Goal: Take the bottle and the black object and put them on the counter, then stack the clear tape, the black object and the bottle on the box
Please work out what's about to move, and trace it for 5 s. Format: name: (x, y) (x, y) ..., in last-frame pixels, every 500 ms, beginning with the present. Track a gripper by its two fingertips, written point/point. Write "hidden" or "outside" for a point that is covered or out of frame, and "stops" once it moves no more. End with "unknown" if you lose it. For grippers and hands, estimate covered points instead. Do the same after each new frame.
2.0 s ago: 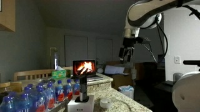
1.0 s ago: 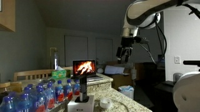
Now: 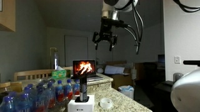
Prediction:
gripper: (110, 51)/(97, 50) (103, 52)/(89, 49) (93, 52)/(82, 48) (97, 54)/(87, 53) (89, 61)/(79, 61) (89, 65)/(80, 65) (85, 71)/(76, 71) (86, 71)/(77, 71) (87, 73)/(79, 73) (87, 73)/(78, 74) (88, 74)/(78, 75)

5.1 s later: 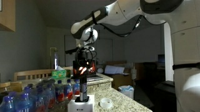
black and silver spray bottle: (83, 89) (83, 89) (83, 89) (83, 89) (83, 86) (84, 79) (91, 77) (97, 74) (102, 74) (106, 75) (107, 78)
flat black object: (80, 76) (81, 76) (81, 76) (81, 76) (81, 73) (83, 66) (90, 65) (96, 63) (102, 63) (105, 65) (106, 68)
gripper: (88, 74)/(78, 75) (88, 75)/(79, 76) (86, 77)/(79, 77) (85, 77)/(80, 77) (85, 75)/(79, 74) (85, 68)/(79, 68) (89, 66)/(84, 66) (98, 64)/(94, 64) (106, 63)/(101, 63) (108, 67)/(104, 67) (110, 73)/(105, 73)

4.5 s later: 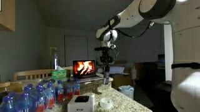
black and silver spray bottle: (107, 75) (107, 79) (108, 82) (108, 85) (107, 85) (107, 85) stops
flat black object: (105, 65) (106, 69) (106, 72) (106, 75) (106, 75) stops
gripper: (109, 67)/(104, 67) (110, 74)/(106, 74) (110, 77)/(106, 77) (109, 76)/(105, 76) (108, 76)/(104, 76) (108, 77)/(104, 76) (108, 77)/(104, 77) (108, 76)/(104, 76) (107, 73)/(103, 73) (107, 73)/(101, 73) (105, 76)/(98, 76)

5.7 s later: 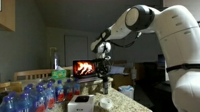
flat black object: (105, 76) (104, 76) (104, 76) (104, 75) (104, 71) (102, 84) (102, 90) (108, 91) (111, 92) (109, 90) (108, 91)
gripper: (107, 78)/(99, 78) (106, 79)/(100, 79) (105, 80)/(101, 80) (105, 78)/(101, 78) (104, 74)/(100, 73) (102, 87)/(98, 86) (103, 91)/(99, 90) (106, 94)/(103, 93) (107, 96)/(104, 95) (103, 93)/(101, 92) (102, 94)/(101, 93)

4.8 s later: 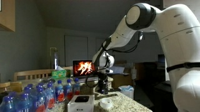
flat black object: (108, 91) (108, 92) (107, 94) (106, 96) stops
gripper: (102, 94)/(101, 93) (101, 95)/(100, 94) (101, 97)/(99, 96) (100, 99)/(98, 97) (100, 99)/(98, 97) (100, 99)/(98, 96) (99, 96)/(96, 93) (103, 96)/(100, 93) (110, 102)/(105, 99) (112, 105)/(108, 102) (110, 106)/(107, 104)

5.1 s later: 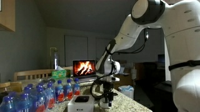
clear tape roll: (106, 103) (105, 102) (99, 97) (92, 90) (86, 84) (81, 88) (78, 94) (81, 98) (82, 97) stops
gripper: (110, 107)/(107, 104) (108, 106)/(107, 105) (107, 100)/(106, 99) (104, 89)/(103, 88) (91, 88)/(90, 87) (83, 89)/(82, 88) (85, 99)/(83, 98) (86, 103)/(85, 103) (87, 102)/(86, 101) (88, 100)/(87, 99) (89, 100)/(88, 100)

